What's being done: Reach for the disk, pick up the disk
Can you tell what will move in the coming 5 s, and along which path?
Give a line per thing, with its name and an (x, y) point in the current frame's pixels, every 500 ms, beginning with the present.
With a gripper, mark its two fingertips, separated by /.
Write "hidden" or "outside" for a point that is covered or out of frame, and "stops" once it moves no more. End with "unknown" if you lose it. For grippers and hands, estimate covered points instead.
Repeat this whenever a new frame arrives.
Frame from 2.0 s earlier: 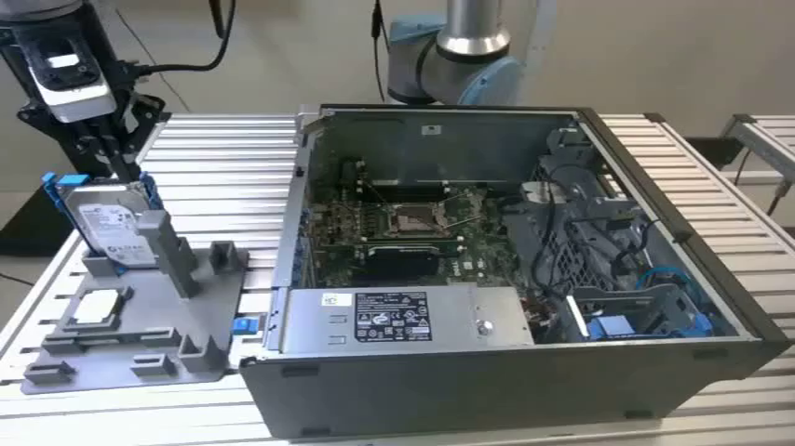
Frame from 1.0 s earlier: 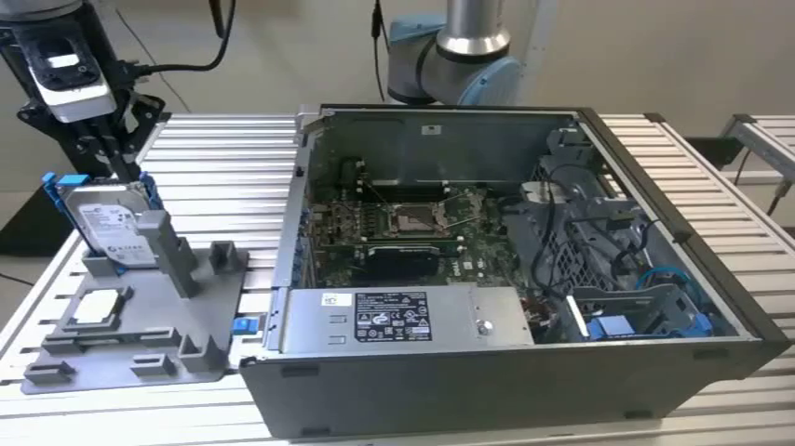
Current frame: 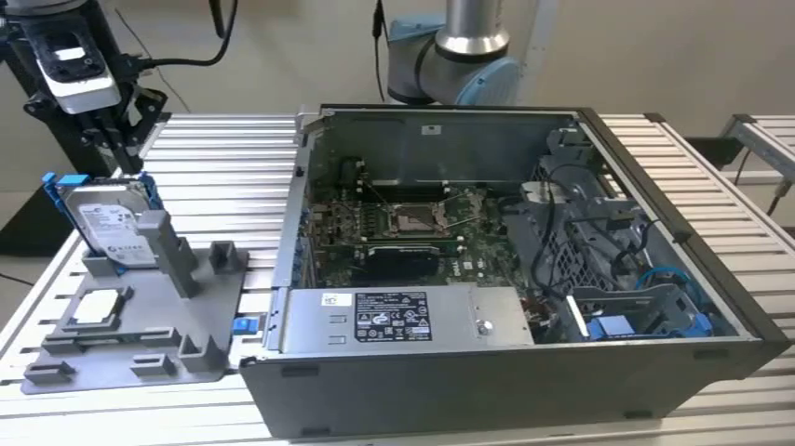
gripper: (134, 170)/(134, 170) (124, 165)/(124, 165) (104, 166)/(104, 166) (84, 167)/(84, 167) (75, 169)/(75, 169) (68, 170)/(68, 170) stops

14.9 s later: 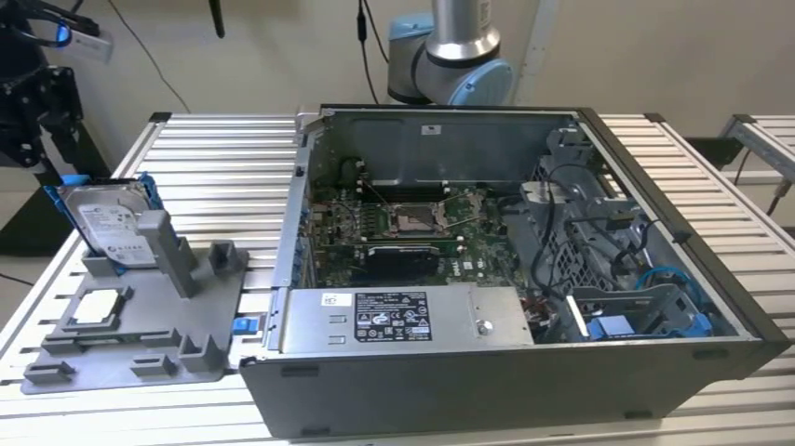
gripper: (80, 143)/(33, 189) (84, 149)/(40, 195) (88, 155)/(45, 201) (91, 161)/(51, 207) (95, 166)/(57, 212) (99, 171)/(62, 218) (102, 178)/(68, 224) (106, 183)/(73, 230) (109, 188)/(77, 234) stops

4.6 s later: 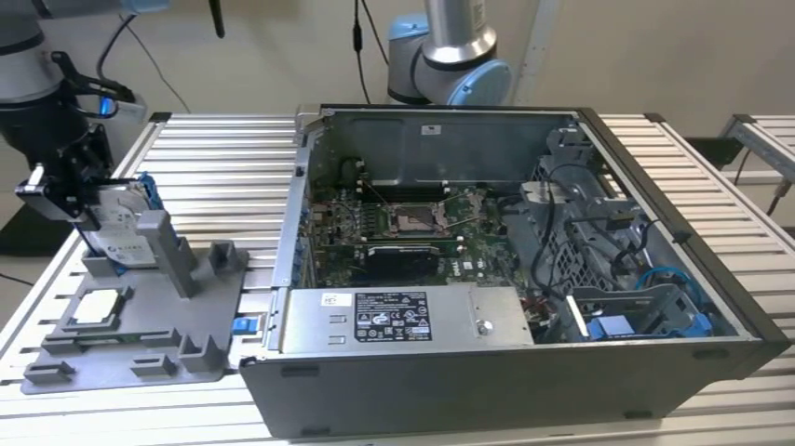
gripper: (111, 189)/(80, 235) (112, 189)/(81, 235) (113, 191)/(82, 237) (103, 220)/(103, 220) stops

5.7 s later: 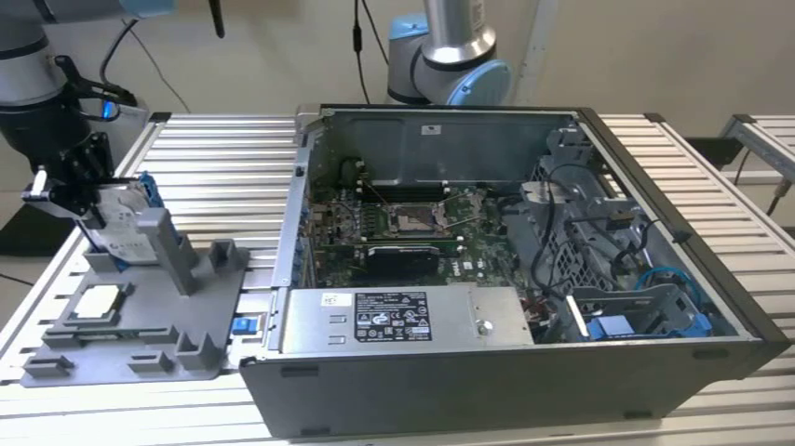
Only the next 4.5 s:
hard disk in blue caddy: (122, 219) (121, 218) (119, 215) (117, 211) (114, 205) (112, 199) (108, 195) (106, 188) (102, 182) (101, 178)
gripper: (102, 221)/(102, 221) (102, 221)/(102, 221) (100, 217)/(100, 217) (96, 212)/(96, 212) (91, 205)/(91, 205) (87, 198)/(87, 198) (83, 192)/(83, 192) (79, 186)/(79, 186) (75, 180)/(75, 180) (71, 174)/(71, 174)

